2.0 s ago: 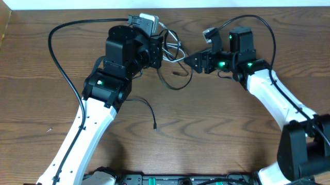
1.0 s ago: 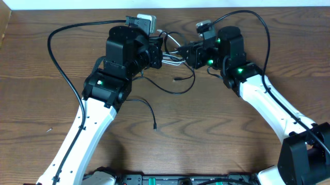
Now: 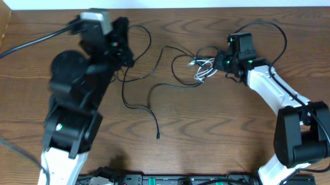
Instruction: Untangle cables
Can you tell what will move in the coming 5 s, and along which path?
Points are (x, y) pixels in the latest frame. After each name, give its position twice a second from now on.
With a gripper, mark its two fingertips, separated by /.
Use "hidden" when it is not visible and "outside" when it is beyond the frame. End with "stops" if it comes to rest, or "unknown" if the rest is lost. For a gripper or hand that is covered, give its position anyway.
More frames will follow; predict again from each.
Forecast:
white cable: (204, 68) (202, 70) (201, 71) (202, 73) (203, 74) (202, 75) (200, 76) (197, 75) (172, 51) (165, 48) (165, 51)
short black cable: (180, 78) (182, 77) (184, 76) (184, 77) (185, 77) (186, 78) (186, 78) (186, 78) (184, 71) stops
robot's left gripper: (122, 18)/(123, 18) (132, 30)/(138, 30) (166, 54)/(182, 55) (170, 67)/(186, 66) (174, 72)/(188, 80) (167, 68)/(179, 78) (160, 79)/(167, 84) (165, 69)/(166, 70) (159, 19)/(160, 19) (158, 12)/(159, 12) (158, 12)/(159, 12)
robot's right gripper: (217, 61)/(217, 61) (210, 67)/(210, 67) (209, 70)/(209, 70) (209, 71)/(209, 71) (209, 72)/(209, 72) (209, 73)/(209, 73) (210, 73)/(210, 73) (211, 74)/(212, 74) (213, 73)/(215, 73) (196, 56)/(205, 54) (187, 49)/(195, 44)

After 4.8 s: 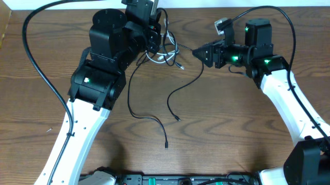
white cable: (165, 50) (166, 51) (167, 52) (167, 52) (169, 52) (185, 57) (211, 70) (209, 71) (209, 73) stops
long black cable: (140, 80) (140, 80) (140, 80) (140, 80) (140, 79) (138, 78) (129, 87) (126, 108) (128, 116) (127, 117) (125, 116)
robot's left gripper: (158, 12)/(159, 12) (158, 12)/(159, 12) (158, 12)/(159, 13) (158, 12)/(159, 13) (158, 13)/(159, 13) outside outside (116, 18)/(118, 18) (136, 43)/(151, 43) (151, 45)/(171, 46) (178, 52)/(195, 52)
robot's right gripper: (193, 52)/(201, 48) (175, 52)/(183, 46) (177, 49)/(186, 46) (175, 49)/(185, 44) (172, 41)/(177, 37) (205, 48)/(205, 48) (225, 70)/(225, 70) (218, 68)/(218, 68) (217, 67)/(217, 67) (214, 67)/(214, 67) (215, 69)/(215, 69)

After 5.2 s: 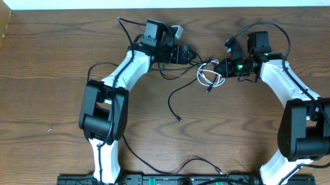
white cable: (210, 75) (210, 75) (210, 75) (211, 74) (209, 60) (189, 45) (179, 45) (171, 48) (164, 52) (160, 48) (164, 47)
long black cable: (125, 116) (125, 116) (125, 116) (126, 116) (126, 114) (131, 110) (131, 110) (127, 112) (122, 114) (121, 114) (125, 112)
short black cable: (184, 75) (184, 75) (184, 78) (187, 77) (185, 75) (186, 73) (184, 78) (189, 80) (195, 81) (200, 81) (201, 79)
robot's left gripper: (180, 54)/(195, 55) (174, 55)/(189, 62) (184, 61)/(196, 69) (194, 56)/(197, 58) (191, 43)/(192, 44) (167, 32)/(168, 32) (163, 37)/(163, 37) (164, 37)/(165, 37) (123, 22)/(124, 22) (124, 23)/(125, 23) (147, 27)/(148, 27)
robot's right gripper: (215, 69)/(215, 69) (215, 70)/(215, 70) (215, 70)/(215, 70) (216, 70)/(216, 70) (216, 70)/(216, 70) (206, 58)/(211, 58) (175, 61)/(185, 55) (173, 59)/(175, 58) (212, 70)/(212, 70) (206, 67)/(217, 66) (180, 48)/(190, 40)

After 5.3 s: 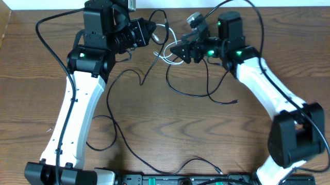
white cable: (168, 47) (171, 48) (188, 56) (195, 60) (197, 62) stops
long black cable: (127, 111) (129, 111) (132, 107) (131, 107) (129, 105) (129, 108) (132, 113) (132, 111) (128, 110) (125, 108) (122, 106)
robot's left gripper: (153, 25)/(154, 25) (159, 26)/(160, 25) (144, 21)/(144, 21) (144, 21)/(144, 21) outside (126, 44)/(127, 43) (126, 92)/(127, 92) (122, 79)/(123, 79) (111, 66)/(112, 65) (95, 52)/(96, 52) (90, 49)/(91, 48)
robot's right gripper: (172, 49)/(181, 40) (172, 49)/(172, 49) (208, 62)/(208, 62) (205, 64)/(223, 61) (206, 50)/(223, 47) (181, 61)/(194, 55) (181, 62)/(195, 55) (174, 69)/(186, 59) (163, 71)/(173, 59) (156, 80)/(162, 73) (153, 65)/(154, 64)

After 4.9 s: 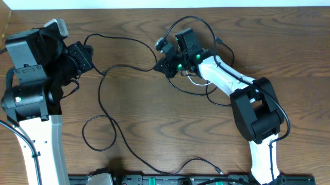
white cable: (197, 62) (197, 62) (197, 62) (197, 62) (197, 62) (199, 62) (201, 60) (204, 59) stops
long black cable: (122, 106) (121, 105) (123, 104) (125, 103) (138, 104) (180, 97) (221, 84) (227, 81) stops
robot's left gripper: (90, 49)/(91, 49) (92, 42)/(93, 42) (99, 29)/(100, 29) (110, 20)/(110, 20) (107, 21)/(109, 20) (102, 31)/(114, 19) (102, 32)/(116, 22) (103, 35)/(117, 25) (101, 35)/(116, 26) (85, 47)/(105, 35) (78, 49)/(99, 37)
robot's right gripper: (154, 67)/(155, 67) (151, 54)/(151, 54) (167, 35)/(174, 28) (148, 51)/(152, 41) (169, 43)/(169, 43) outside outside outside (316, 14)/outside (230, 33)/(251, 28) (190, 73)/(199, 63)

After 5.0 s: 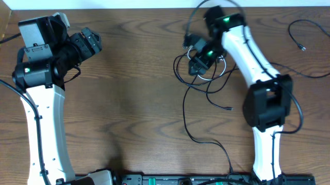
robot's left gripper: (78, 49)/(99, 37) (78, 49)/(99, 37) (78, 49)/(99, 37) (78, 50)/(99, 37) (78, 50)/(99, 37) (78, 50)/(99, 37) (78, 50)/(99, 37) (79, 50)/(100, 38) (72, 52)/(93, 39) stops
robot's right gripper: (190, 73)/(199, 63) (184, 85)/(190, 76) (186, 87)/(190, 81) (189, 86)/(189, 86) (185, 74)/(185, 74) (182, 64)/(182, 64) (178, 49)/(180, 47) (175, 46)/(184, 39) (164, 91)/(170, 82) (169, 97)/(174, 87) (167, 103)/(175, 93)

